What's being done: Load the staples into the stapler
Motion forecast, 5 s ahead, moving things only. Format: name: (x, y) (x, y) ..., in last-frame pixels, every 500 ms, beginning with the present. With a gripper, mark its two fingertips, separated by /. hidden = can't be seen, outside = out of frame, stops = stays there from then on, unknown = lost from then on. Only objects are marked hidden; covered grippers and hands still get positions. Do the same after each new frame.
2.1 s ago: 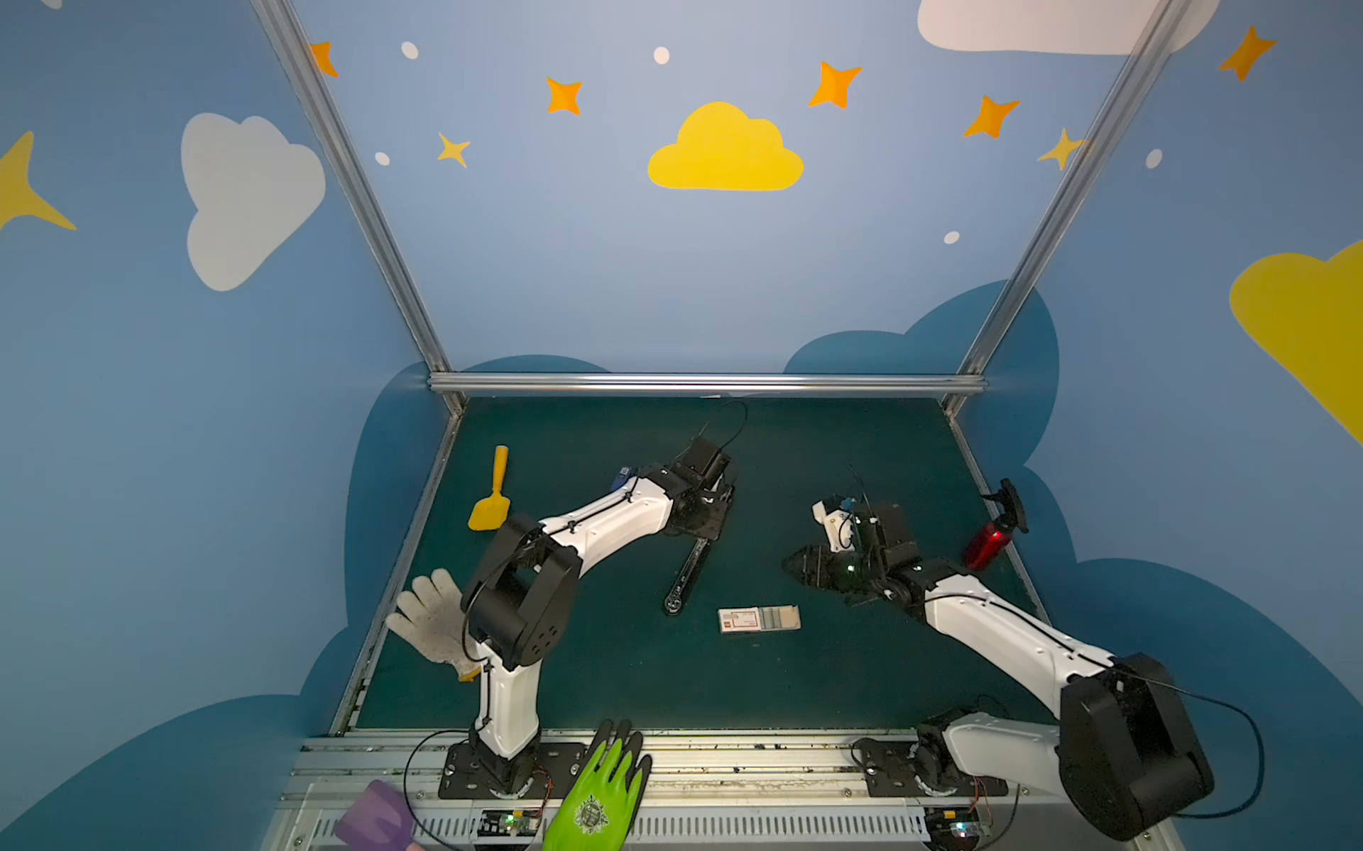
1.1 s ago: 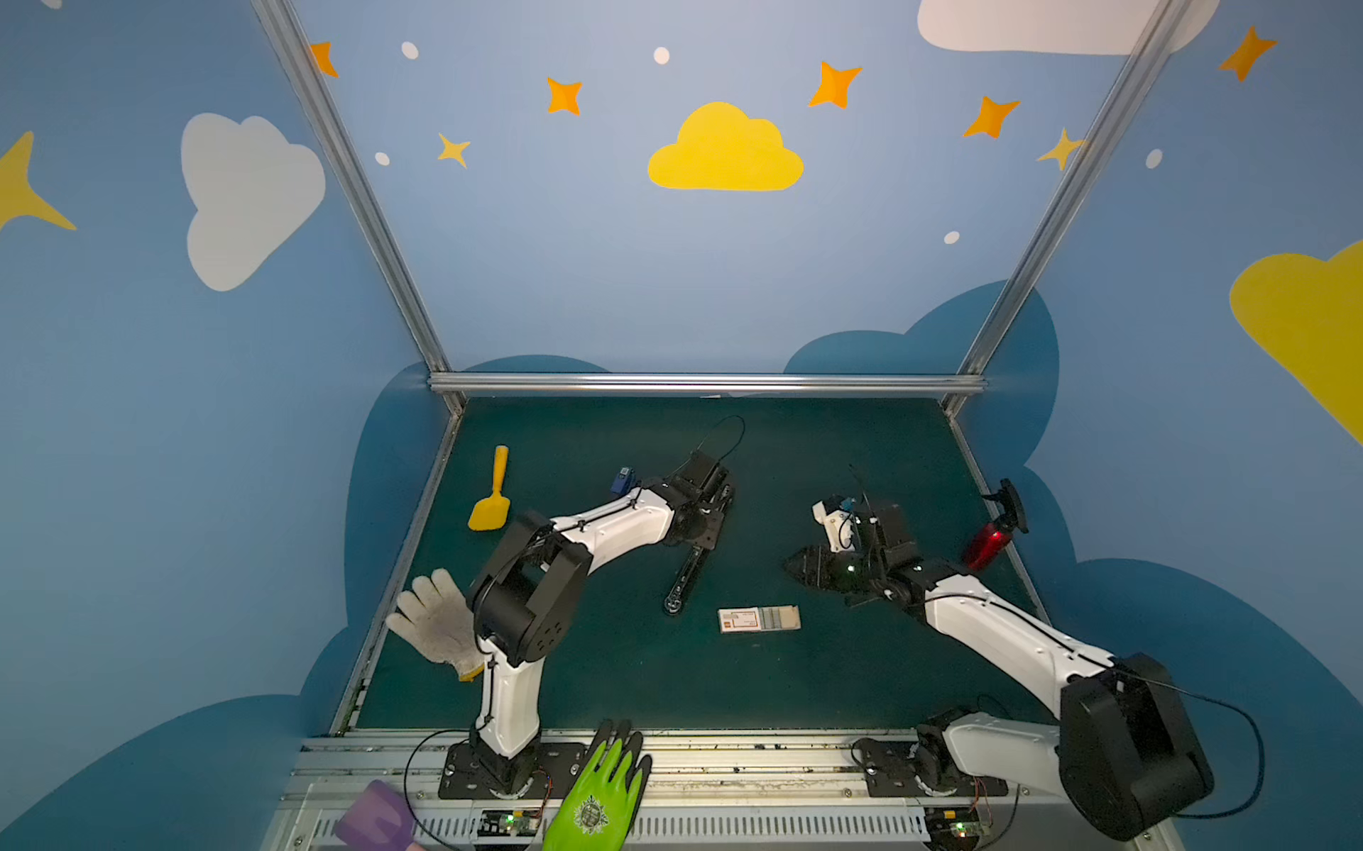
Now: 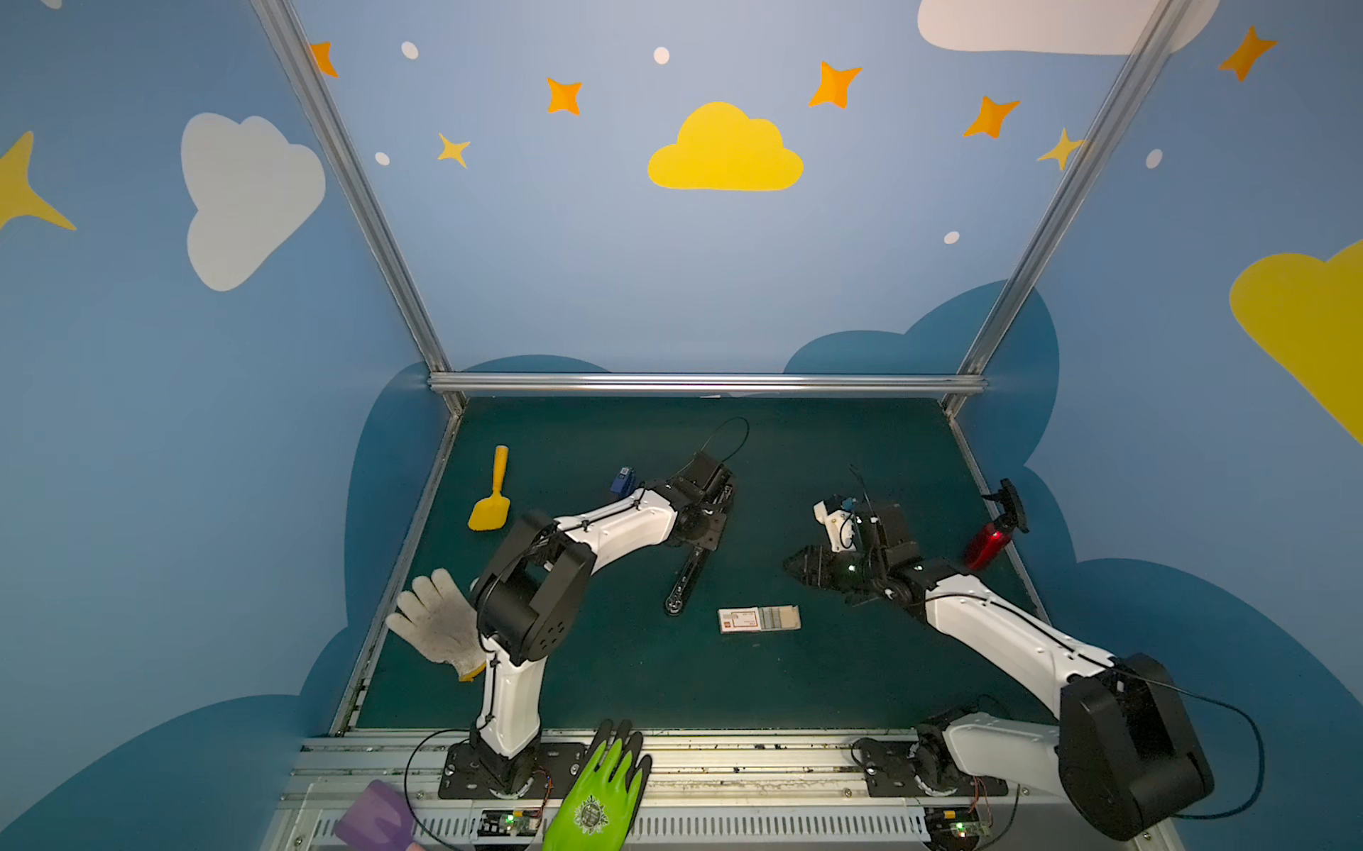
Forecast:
left gripper: (699, 545)/(707, 547) (704, 548)/(712, 550) (706, 549)/(714, 551) (707, 549)/(716, 551) (708, 548)/(717, 550) (709, 547)/(718, 549) (708, 548)/(719, 550) (691, 557)/(701, 561) (654, 577)/(661, 583) (628, 589)/(636, 591) (631, 581)/(639, 584)
right gripper: (784, 562)/(788, 570) (784, 562)/(788, 570) (783, 562)/(787, 570) (781, 562)/(786, 570) (780, 562)/(785, 570) (780, 562)/(784, 570) (782, 562)/(787, 570) (774, 552)/(780, 561) (751, 536)/(761, 545) (734, 545)/(746, 554) (739, 547)/(747, 553)

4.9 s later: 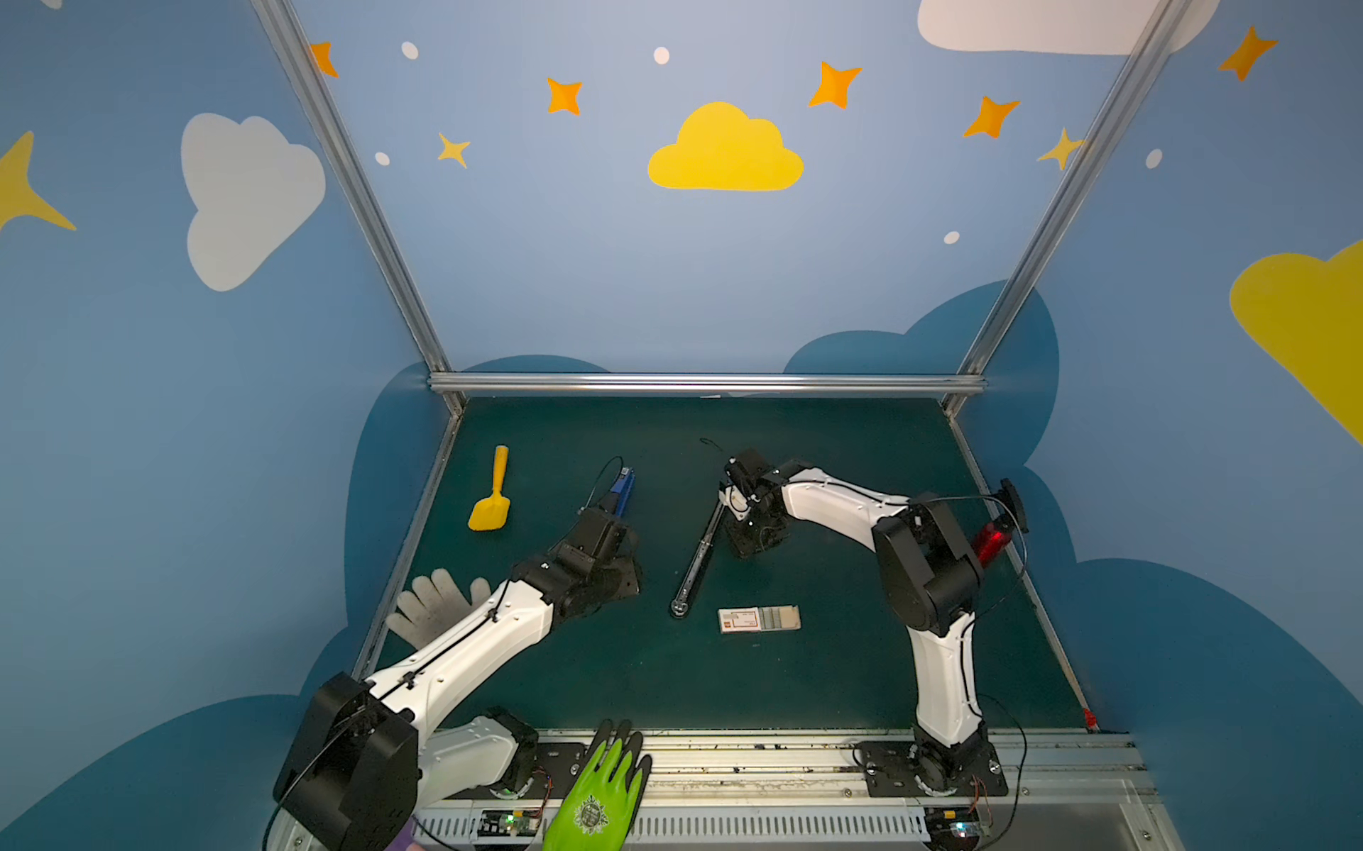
silver staple strip: hidden hidden hidden (741, 513) (736, 510) (730, 507) (729, 509) (724, 507) (713, 498) hidden hidden
left gripper: (626, 587)/(635, 589) (650, 557)/(655, 562) (673, 528)/(674, 535) (696, 498)/(694, 508) (710, 496)/(706, 508) (723, 494)/(717, 508) (728, 497)/(725, 508) (722, 499)/(722, 506) (713, 500)/(714, 507) (711, 514)/(714, 520) (710, 529)/(715, 533)
right gripper: (739, 549)/(747, 555) (741, 538)/(747, 545) (743, 526)/(746, 534) (745, 515)/(745, 523) (739, 512)/(739, 521) (733, 510)/(733, 518) (731, 508)/(732, 518) (745, 511)/(748, 523) (765, 524)/(767, 534) (765, 535)/(767, 545) (765, 546)/(767, 555)

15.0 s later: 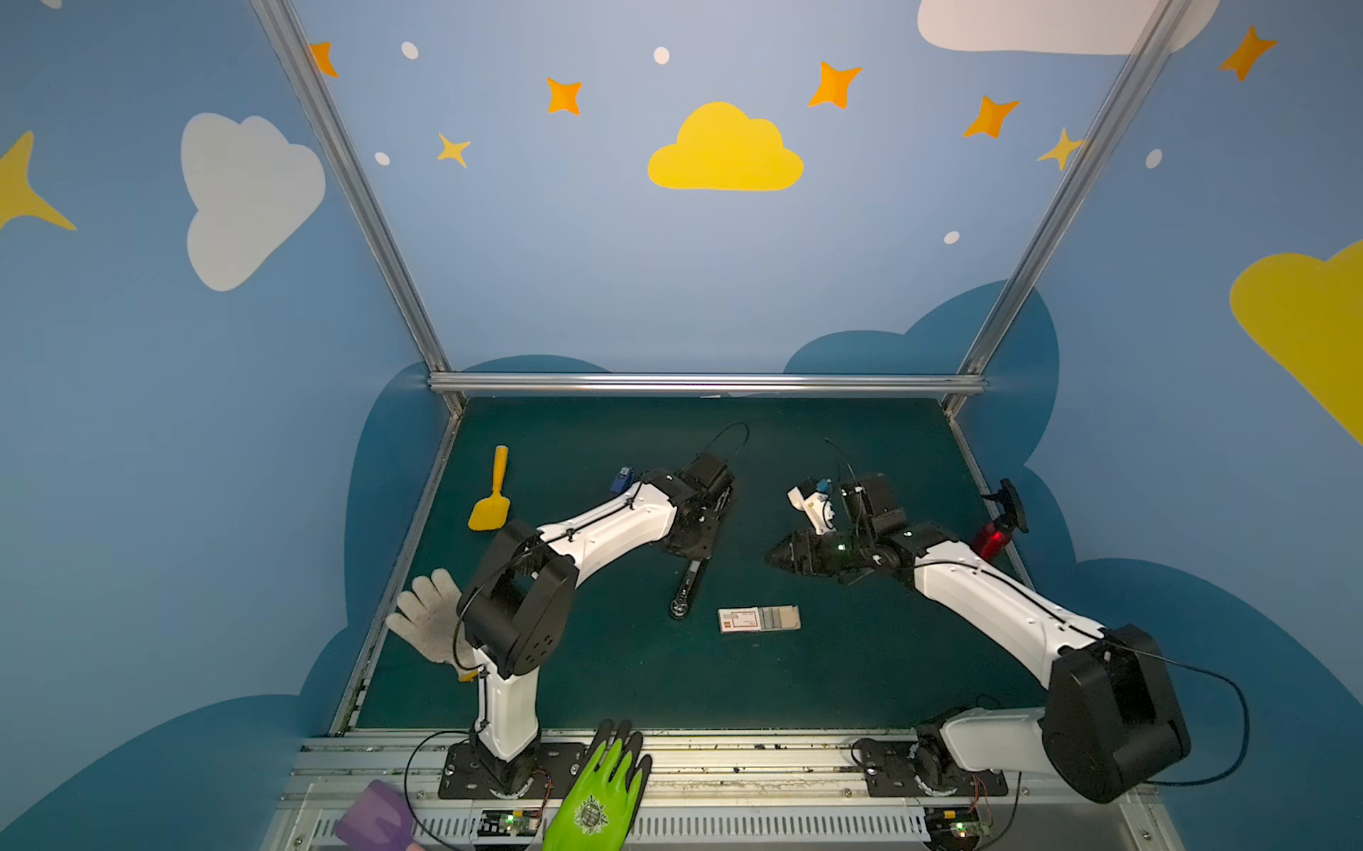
left gripper: (690, 557)/(699, 560) (692, 557)/(701, 560) (690, 564)/(699, 566) (684, 576)/(693, 579) (678, 590)/(688, 592) (673, 600)/(684, 602) (673, 594)/(683, 596) (666, 589)/(676, 591) (687, 555)/(698, 557) (707, 535)/(718, 537) (707, 536)/(718, 538)

